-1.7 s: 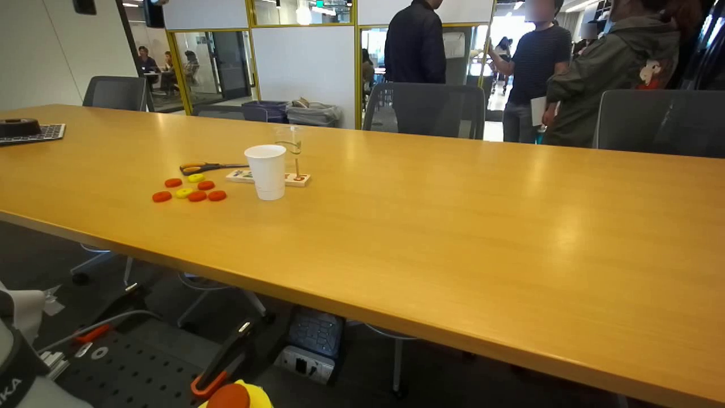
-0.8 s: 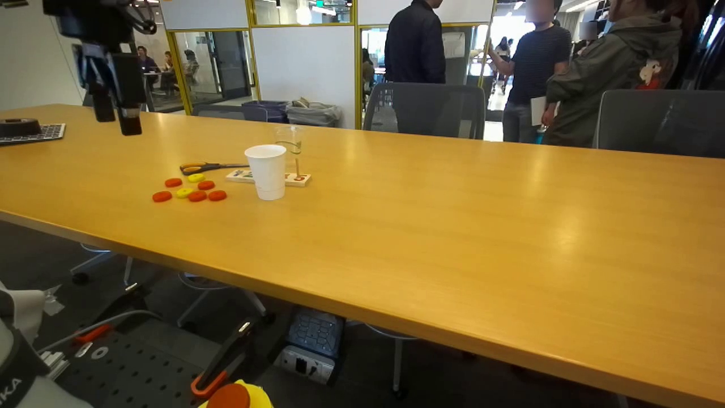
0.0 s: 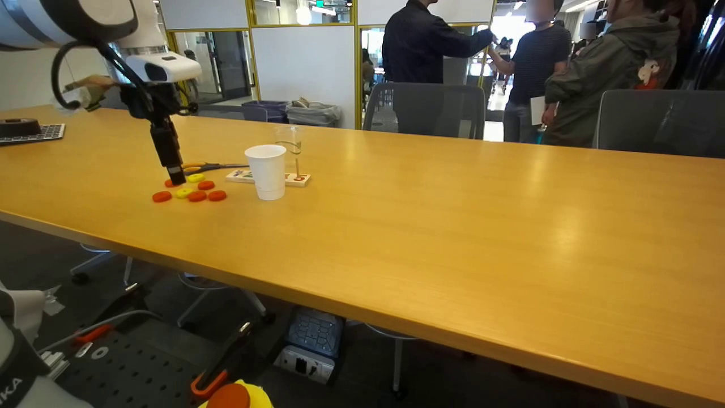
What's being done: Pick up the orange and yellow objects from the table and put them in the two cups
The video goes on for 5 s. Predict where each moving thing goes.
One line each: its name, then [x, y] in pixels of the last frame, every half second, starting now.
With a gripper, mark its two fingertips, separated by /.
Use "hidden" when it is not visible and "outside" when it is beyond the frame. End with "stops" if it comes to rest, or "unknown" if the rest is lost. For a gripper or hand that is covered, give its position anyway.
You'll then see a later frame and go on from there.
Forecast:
orange disc: [217, 196] [217, 196] [217, 196] [217, 196] [217, 196] [217, 196] [217, 196] [217, 196] [217, 196] [215, 182] [227, 144]
gripper: [181, 182]/[177, 166] [195, 202]/[192, 187] [206, 203]/[204, 186] [210, 201]/[209, 184] [217, 202]/[216, 185] [224, 205]/[222, 188] [219, 206]/[216, 191] [217, 205]/[214, 192] [218, 202]/[217, 196] [216, 190]/[213, 183] [229, 147]/[224, 142]

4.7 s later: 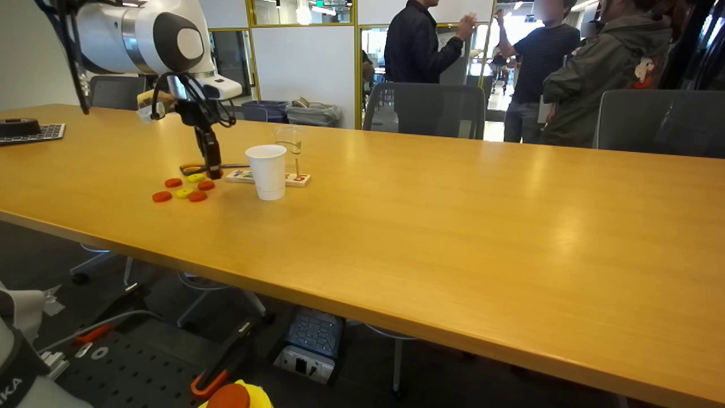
orange disc: [214, 173] [234, 133] [261, 133] hidden hidden hidden hidden hidden hidden hidden hidden
gripper: [217, 177]/[213, 171] [240, 136]/[234, 131] [269, 139]/[262, 135] [279, 148]/[267, 143] [266, 144]/[248, 136] [218, 155]/[208, 142] [209, 185]/[216, 168] [180, 212]/[204, 195] [177, 206]/[204, 190] [183, 201]/[208, 184] [184, 199]/[206, 182]

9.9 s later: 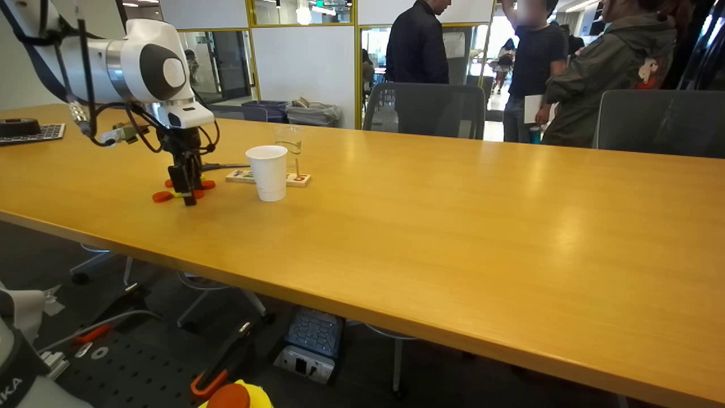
orange disc: [195, 194] [199, 189] [222, 162] [250, 136] [264, 134] hidden hidden hidden hidden hidden hidden
gripper: [192, 204]/[198, 192] [195, 200]/[198, 193] [226, 167]/[225, 160] [255, 138]/[253, 133] [270, 139]/[266, 135] [273, 145]/[267, 141] [276, 142]/[259, 136] [234, 141]/[208, 133] [199, 164]/[170, 152] [208, 180]/[183, 168] [219, 197]/[197, 186]

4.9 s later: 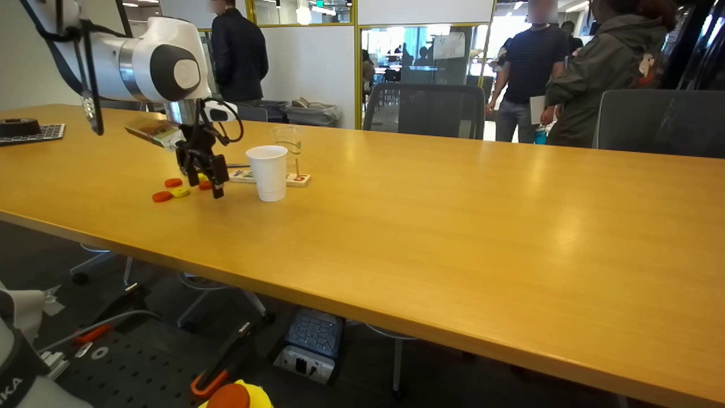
orange disc: [206, 185] [206, 185] [206, 185] [206, 185] [206, 185] [211, 185] [221, 175] [247, 153] [274, 131] [275, 136] [273, 142]
gripper: [218, 196]/[195, 186] [218, 192]/[196, 181] [217, 190]/[194, 180] [221, 189]/[200, 181] [221, 191]/[202, 183] [219, 188]/[209, 184] [227, 179]/[218, 175] [255, 143]/[246, 140] [283, 131]/[275, 128] [284, 140]/[275, 138] [280, 148]/[269, 144]

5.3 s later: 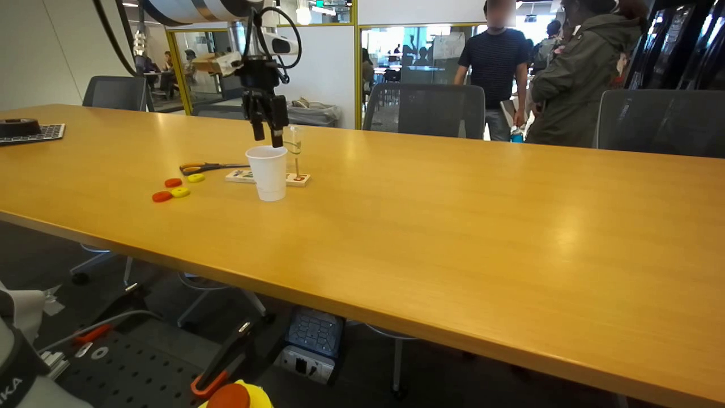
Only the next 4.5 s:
gripper: [278, 147]/[261, 141] [242, 145]/[221, 137] [200, 160]/[179, 152] [183, 181]/[167, 169] [178, 189]/[163, 176] [176, 197]/[163, 185] [176, 195]/[162, 183] [187, 194]/[175, 183] [193, 197]/[182, 185] [192, 198]/[181, 187]

